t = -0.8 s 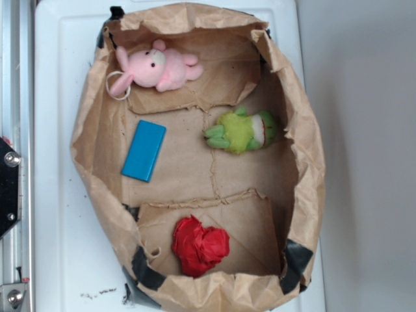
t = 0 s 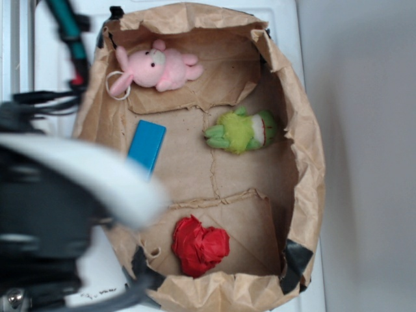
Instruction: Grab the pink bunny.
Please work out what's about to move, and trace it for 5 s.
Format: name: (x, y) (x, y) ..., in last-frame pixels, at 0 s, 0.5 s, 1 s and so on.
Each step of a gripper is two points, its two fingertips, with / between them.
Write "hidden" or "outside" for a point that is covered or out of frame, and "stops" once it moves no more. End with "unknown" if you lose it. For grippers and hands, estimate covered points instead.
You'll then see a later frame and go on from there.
black robot gripper: outside outside outside (214, 159)/(222, 81) (209, 141)/(224, 66) (192, 113)/(211, 46) (153, 109)/(173, 45) (146, 115)/(162, 51) (174, 103)/(184, 40) (173, 103)/(182, 42) (164, 107)/(177, 46)

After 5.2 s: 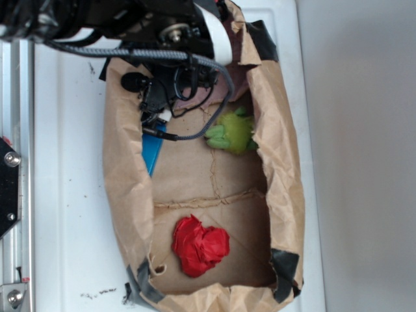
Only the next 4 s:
pink plush bunny: (156, 69) (156, 70) (155, 73) (153, 75) (154, 76) (158, 71) (153, 60) (134, 72) (133, 122)
black robot gripper: (161, 108)/(174, 47) (163, 106)/(176, 51) (166, 99)/(176, 59) (165, 94)/(174, 64) (169, 92)/(177, 64) (183, 87)/(189, 58) (189, 79)/(196, 47) (172, 91)/(176, 52) (181, 135)/(181, 91)

